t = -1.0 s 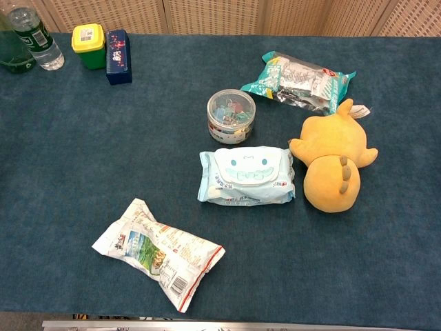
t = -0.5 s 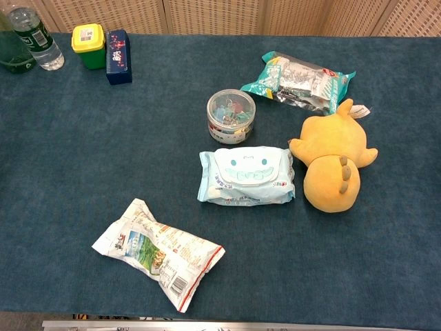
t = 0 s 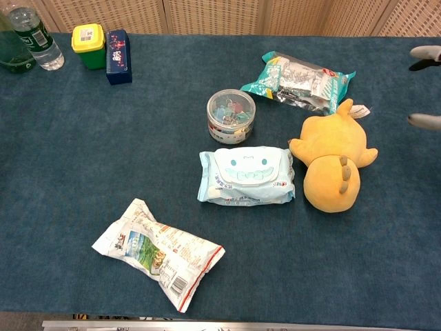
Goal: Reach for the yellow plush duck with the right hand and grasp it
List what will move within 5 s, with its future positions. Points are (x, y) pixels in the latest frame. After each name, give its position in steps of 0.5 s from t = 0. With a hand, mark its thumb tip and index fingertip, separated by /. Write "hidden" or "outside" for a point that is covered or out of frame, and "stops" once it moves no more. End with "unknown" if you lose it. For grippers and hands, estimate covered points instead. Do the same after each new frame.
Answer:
five-fingered robot hand: (409, 119)/(411, 52) (368, 99)/(358, 57) (322, 114)/(313, 76) (309, 130)/(301, 92) (311, 122)/(305, 80) (316, 133)/(308, 88) (305, 139)/(298, 95) (307, 132)/(303, 88) (306, 137)/(300, 91) (308, 131)/(305, 85) (322, 116)/(320, 64)

